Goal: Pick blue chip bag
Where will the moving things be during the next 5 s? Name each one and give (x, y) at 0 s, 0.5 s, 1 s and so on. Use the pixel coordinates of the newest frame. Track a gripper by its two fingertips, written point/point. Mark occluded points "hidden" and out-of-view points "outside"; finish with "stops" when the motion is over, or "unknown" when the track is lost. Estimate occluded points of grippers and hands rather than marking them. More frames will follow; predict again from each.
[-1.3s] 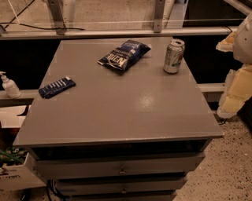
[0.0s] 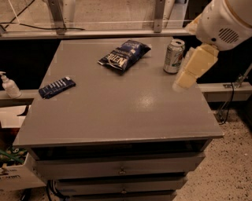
robot gripper with yellow fingers: (177, 89)/(186, 29) (168, 86)/(178, 25) (158, 84)/(171, 22) (146, 86)/(154, 26) (133, 86)/(140, 30) (123, 84)/(130, 32) (121, 79)/(132, 32) (123, 79)/(135, 31) (125, 75)/(139, 30) (127, 69)/(143, 28) (126, 66)/(142, 30)

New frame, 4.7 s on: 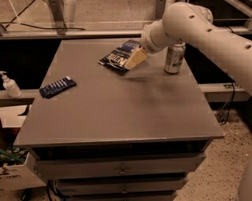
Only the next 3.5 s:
blue chip bag: (124, 55) (124, 55) (122, 54) (122, 51) (121, 47) (118, 44) (112, 43) (107, 43)
robot gripper with yellow fingers: (128, 68)/(144, 28) (125, 67)/(140, 32) (123, 68)/(134, 37) (124, 64)/(133, 39) (126, 56)/(132, 43) (126, 51)/(131, 42) (121, 51)/(126, 40) (117, 51)/(122, 40)

